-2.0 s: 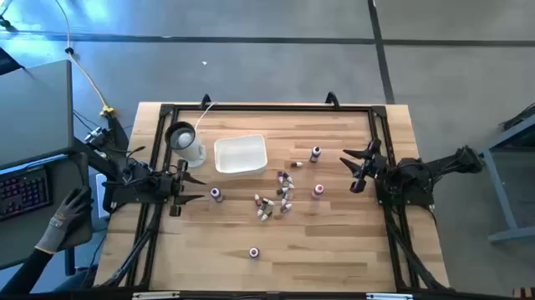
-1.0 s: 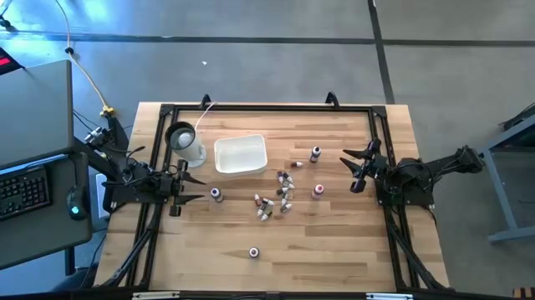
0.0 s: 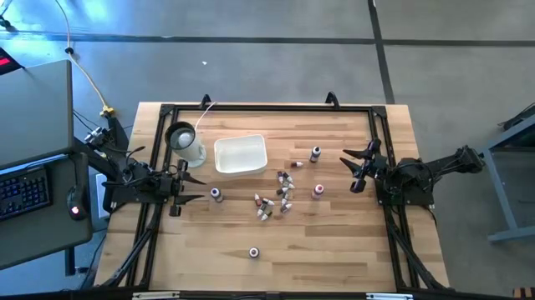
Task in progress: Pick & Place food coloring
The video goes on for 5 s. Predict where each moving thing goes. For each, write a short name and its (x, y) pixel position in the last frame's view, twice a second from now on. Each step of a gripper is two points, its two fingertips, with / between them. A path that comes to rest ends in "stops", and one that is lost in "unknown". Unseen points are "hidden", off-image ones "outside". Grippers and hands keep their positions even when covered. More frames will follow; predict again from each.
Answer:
robot's left gripper: (206, 186)/(205, 197) (206, 186)/(205, 197) (206, 186)/(205, 197) (206, 186)/(205, 197) (206, 186)/(205, 197) (206, 186)/(205, 197) (206, 184)/(205, 194) (207, 186)/(204, 195) (208, 179)/(208, 188) (214, 184)/(215, 193) (216, 187)/(218, 196)

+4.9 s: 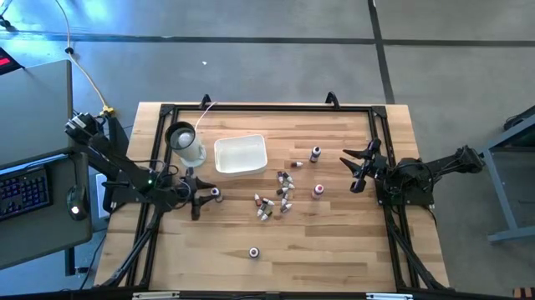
large blue-capped food coloring bottle: (217, 195) (218, 192) (225, 177) (230, 151) (229, 150) stops
robot's left gripper: (216, 187)/(218, 196) (218, 189)/(219, 194) (224, 166)/(227, 171) (229, 144)/(233, 147) (227, 143)/(232, 145) (225, 141)/(232, 146) (235, 127)/(242, 134) (218, 131)/(223, 140) (221, 136)/(226, 144) stops
robot's right gripper: (340, 158)/(343, 151) (340, 158)/(343, 151) (340, 158)/(343, 151) (340, 159)/(343, 152) (338, 170)/(340, 163) (338, 170)/(340, 162) (338, 170)/(339, 163) (332, 166)/(335, 160) (325, 151)/(329, 146) (316, 149)/(319, 144) (314, 148)/(317, 143)

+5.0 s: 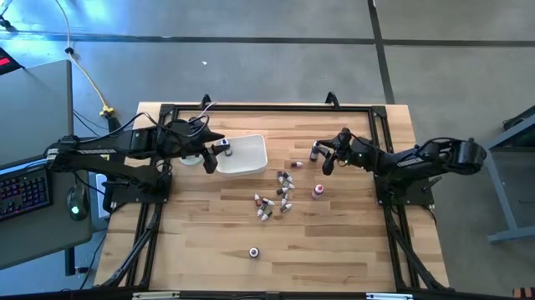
large dark-capped food coloring bottle: (314, 153) (313, 152) (295, 148) (251, 143) (238, 145) stops
robot's right gripper: (314, 148)/(317, 143) (314, 147)/(314, 146) (297, 141)/(298, 140) (248, 137)/(249, 135) (234, 140)/(234, 139) (232, 143)/(234, 138) (249, 142)/(251, 133) (308, 193)/(310, 184) (319, 191)/(323, 184) (317, 186)/(320, 179) (310, 181)/(311, 178)

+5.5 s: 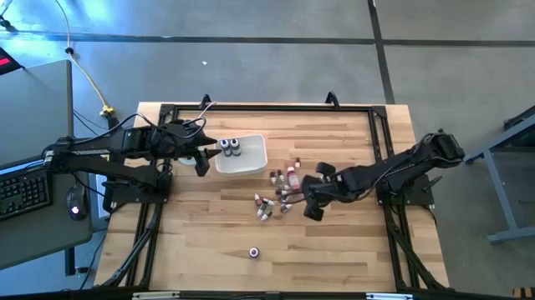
large red-capped food coloring bottle: (293, 178) hidden hidden hidden (266, 167) (263, 172) (262, 173) (263, 173) (261, 171) hidden hidden
small dark food coloring bottle: (273, 178) (255, 181) (244, 183) stops
robot's left gripper: (217, 141)/(221, 150) (217, 141)/(221, 150) (217, 142)/(221, 150) (217, 142)/(221, 150) (231, 154)/(232, 164) (253, 160)/(253, 170) (257, 161)/(256, 170) (255, 164)/(255, 166) (253, 164)/(253, 165) (242, 144)/(243, 145) (248, 143)/(249, 144)
robot's right gripper: (304, 192)/(305, 188) (288, 181)/(294, 174) (289, 179)/(295, 172) (282, 173)/(286, 168) (259, 173)/(260, 165) (257, 177)/(257, 169) (257, 177)/(257, 169) (257, 177)/(257, 168) (259, 176)/(260, 165) (274, 176)/(278, 167) (274, 176)/(277, 166)

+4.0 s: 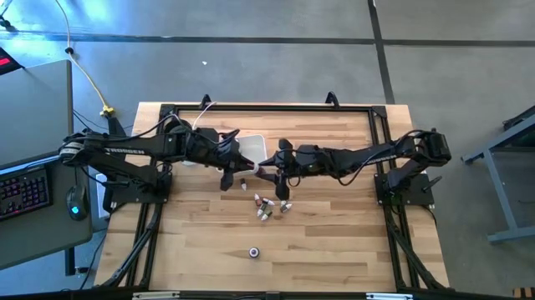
large red-capped food coloring bottle: (261, 171) hidden hidden hidden hidden hidden hidden hidden hidden (245, 144) (245, 144)
robot's left gripper: (253, 164)/(253, 165) (242, 144)/(243, 145) (248, 143)/(249, 144) (248, 143)/(249, 144) (243, 138)/(244, 139) (243, 137)/(245, 139) (242, 135)/(246, 139) (243, 130)/(248, 136) (222, 121)/(228, 128) (206, 149)/(212, 156) (218, 169)/(222, 177)
robot's right gripper: (259, 176)/(260, 165) (274, 176)/(278, 167) (274, 176)/(277, 166) (274, 176)/(277, 166) (276, 177)/(278, 167) (276, 177)/(278, 167) (276, 177)/(278, 167) (276, 177)/(278, 167) (275, 184)/(277, 174) (259, 234)/(256, 225) (251, 256)/(248, 247)

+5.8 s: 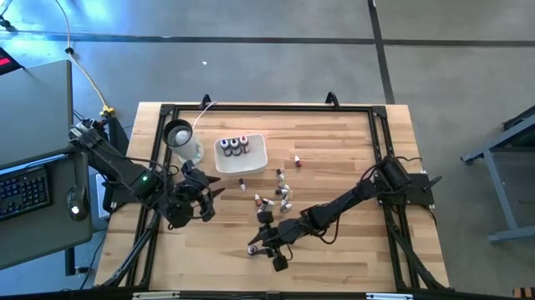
large purple-capped food coloring bottle: (252, 250) (248, 243) (245, 207) (248, 152) (254, 139) stops
robot's right gripper: (251, 252)/(249, 245) (248, 247)/(247, 245) (239, 200)/(239, 198) (250, 139)/(250, 137) (251, 135)/(252, 133) (251, 137)/(252, 135) (251, 137)/(253, 134) (248, 135)/(250, 129) (275, 156)/(277, 151) (290, 158)/(294, 154) (294, 162)/(299, 158)

